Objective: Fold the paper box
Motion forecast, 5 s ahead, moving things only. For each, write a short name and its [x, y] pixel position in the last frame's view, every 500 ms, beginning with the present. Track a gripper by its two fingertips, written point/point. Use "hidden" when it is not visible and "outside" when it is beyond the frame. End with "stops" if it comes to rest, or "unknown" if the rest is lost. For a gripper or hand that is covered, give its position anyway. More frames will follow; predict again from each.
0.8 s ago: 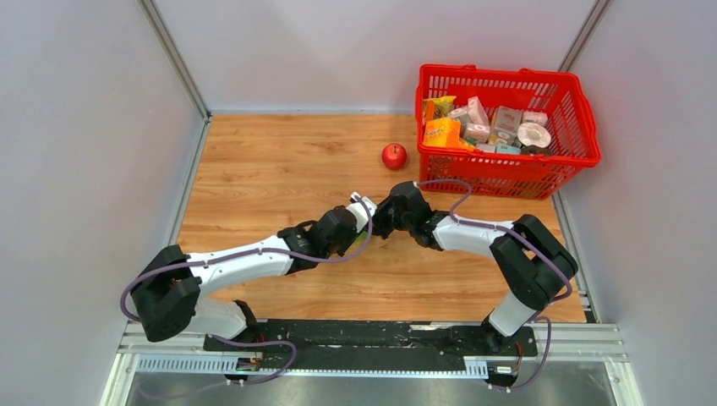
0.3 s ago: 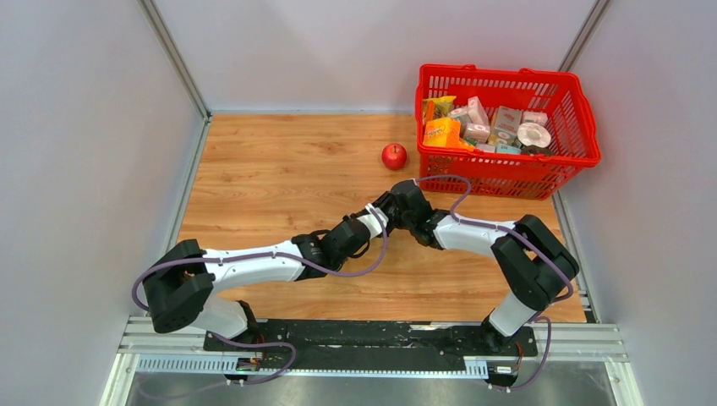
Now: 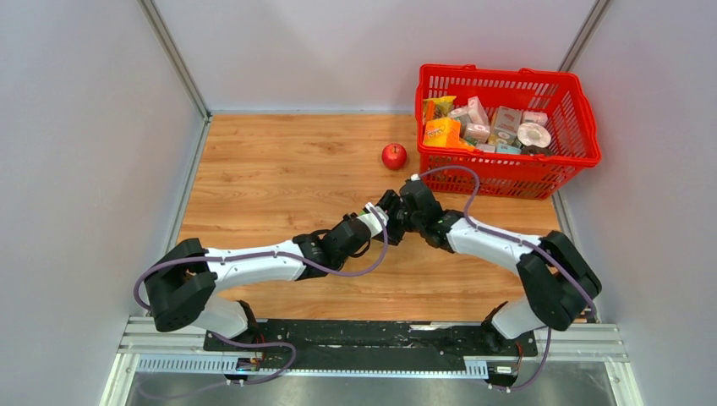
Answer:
robot's right gripper: [359, 222]/[370, 233] [367, 203]/[369, 205] [354, 206]/[355, 206] [354, 217]/[355, 217] [354, 216]/[354, 217] [354, 216]/[355, 216] [365, 210]/[369, 212] [370, 212]/[372, 213] [380, 221]/[384, 222] [386, 235]/[399, 239] [378, 243]/[389, 247]

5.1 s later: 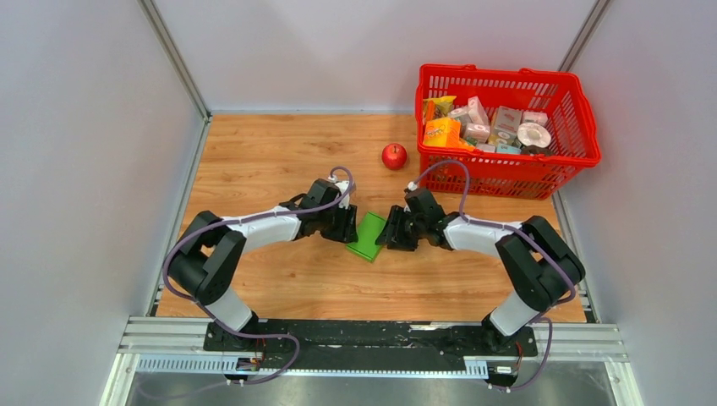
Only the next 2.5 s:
green paper box: [367, 237] [367, 258] [366, 277] [366, 285] [366, 294] [366, 295]
robot's left gripper: [346, 236]/[357, 239] [353, 260]/[358, 262] [353, 290]/[358, 292] [353, 306]/[358, 308] [342, 304]/[353, 308] [300, 225]/[318, 236]
robot's right gripper: [376, 242]/[387, 246] [373, 259]/[380, 259] [374, 285]/[381, 284] [375, 298]/[382, 297] [376, 303]/[388, 301] [399, 236]/[433, 230]

